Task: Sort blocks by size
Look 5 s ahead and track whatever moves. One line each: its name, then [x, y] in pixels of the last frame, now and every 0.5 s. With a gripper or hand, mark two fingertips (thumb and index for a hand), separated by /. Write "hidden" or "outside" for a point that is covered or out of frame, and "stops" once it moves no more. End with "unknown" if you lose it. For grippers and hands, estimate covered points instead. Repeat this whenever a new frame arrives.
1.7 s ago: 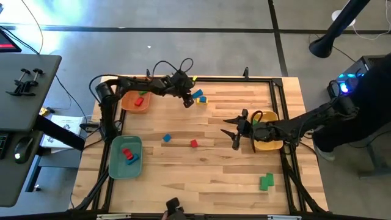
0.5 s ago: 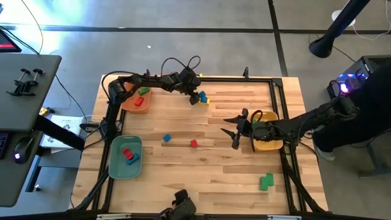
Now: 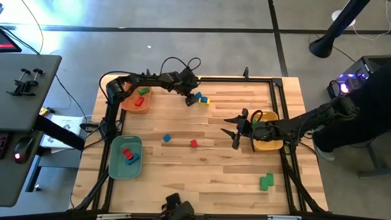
blue rectangular block: [197, 96] [195, 98] [193, 99] [186, 102] [175, 106] [175, 107] [177, 106] [180, 105] hidden hidden hidden
robot's left gripper: [189, 93]/[192, 99] [182, 98]/[185, 105] [190, 96]/[194, 102] [180, 100]/[184, 107] [172, 96]/[177, 102] [174, 99]/[180, 105] [176, 104]/[179, 106] [178, 95]/[180, 98] [143, 85]/[146, 87] [138, 91]/[142, 93] [138, 88]/[144, 92]

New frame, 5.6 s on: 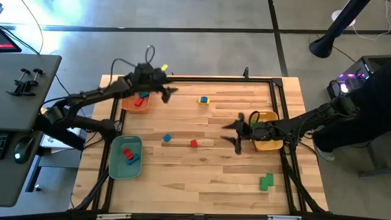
green arch block: [264, 183] [264, 183] hidden hidden [265, 184] hidden hidden [245, 165] hidden hidden hidden
robot's left gripper: [173, 82]/[177, 89] [190, 112]/[189, 123] [187, 108]/[188, 119] [187, 108]/[188, 119] [187, 108]/[188, 119] [187, 108]/[188, 119] [187, 109]/[188, 119] [187, 109]/[188, 120] [194, 126]/[192, 137] [196, 126]/[195, 137] [195, 124]/[195, 135]
robot's right gripper: [220, 136]/[222, 128] [226, 164]/[222, 155] [246, 186]/[251, 182] [257, 184]/[266, 180] [258, 185]/[269, 182] [252, 181]/[262, 179] [252, 181]/[259, 178] [248, 175]/[251, 173] [225, 144]/[225, 143] [233, 160]/[233, 156] [238, 157]/[238, 149]

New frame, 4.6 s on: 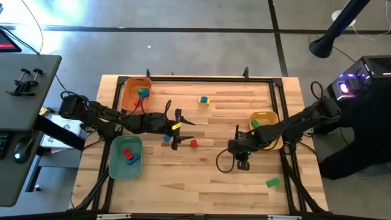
green arch block: hidden hidden hidden hidden [212, 124] [211, 131] [210, 132] [211, 133] [183, 126] [133, 150] [129, 153]
robot's left gripper: [196, 126]/[195, 137] [195, 125]/[195, 136] [195, 124]/[195, 135] [194, 127]/[193, 138] [200, 123]/[199, 135] [212, 125]/[211, 137] [214, 129]/[213, 137] [213, 131]/[213, 136] [180, 123]/[181, 127] [125, 153]/[128, 156] [117, 156]/[121, 160]
robot's right gripper: [235, 157]/[235, 153] [238, 159]/[238, 149] [237, 157]/[237, 152] [214, 143]/[214, 138] [209, 129]/[209, 123] [208, 133]/[208, 127] [207, 134]/[207, 128] [207, 136]/[207, 127] [215, 139]/[215, 128] stops

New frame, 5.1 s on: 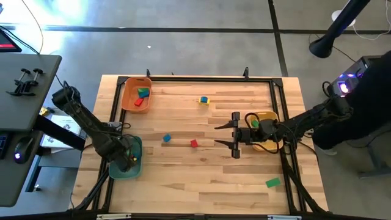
hand on the right: outside [320, 71]/[322, 79] [309, 66]/[308, 77] outside outside outside outside outside outside outside outside
robot's left gripper: [118, 155]/[122, 160] [118, 152]/[124, 159] [154, 138]/[157, 146] [166, 112]/[172, 118] [170, 113]/[175, 120] [180, 114]/[185, 123] [189, 121]/[190, 132] [183, 103]/[188, 113] [172, 113]/[178, 122] [158, 125]/[163, 133] [165, 132]/[169, 141]
robot's right gripper: [214, 140]/[214, 129] [214, 141]/[214, 130] [214, 140]/[213, 129] [213, 140]/[213, 129] [213, 138]/[213, 128] [213, 137]/[213, 127] [211, 141]/[211, 132] [209, 133]/[210, 124] stops

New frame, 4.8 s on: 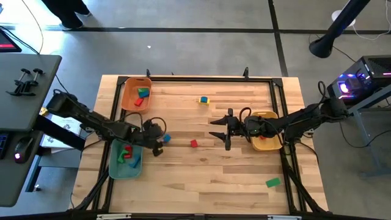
blue cube: [167, 138] [167, 138] [168, 139] [181, 142] [191, 139] [192, 138] [192, 138] hidden hidden hidden hidden
robot's left gripper: [164, 132]/[167, 142] [165, 134]/[170, 142] [169, 138]/[171, 143] [184, 141]/[184, 145] [195, 138]/[195, 142] [196, 137]/[195, 140] [196, 136]/[195, 141] [197, 135]/[196, 139] [197, 133]/[196, 140] [196, 129]/[196, 138] [196, 128]/[195, 137]
robot's right gripper: [209, 132]/[210, 123] [209, 132]/[210, 123] [209, 132]/[210, 123] [204, 145]/[203, 135] [195, 144]/[191, 137] [193, 142]/[191, 139] [193, 143]/[191, 139] [192, 140]/[189, 137] [195, 140]/[194, 137] [224, 129]/[224, 126] [253, 123]/[256, 122]

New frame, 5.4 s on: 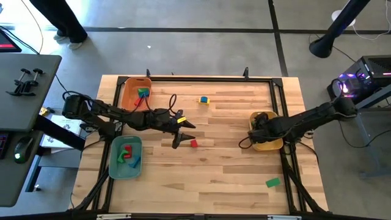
robot's left gripper: [196, 128]/[195, 137] [196, 128]/[195, 137] [196, 126]/[196, 135] [196, 122]/[197, 131] [193, 105]/[196, 113] [205, 115]/[206, 125] [208, 133]/[207, 143] stops
robot's right gripper: [259, 127]/[263, 125] [256, 121]/[263, 118] [231, 116]/[236, 111] [210, 123]/[213, 117] [213, 121]/[215, 114] [217, 137]/[219, 131] [255, 184]/[257, 178] [268, 193]/[270, 186] [275, 193]/[276, 186] [274, 186]/[272, 178] [277, 187]/[275, 179]

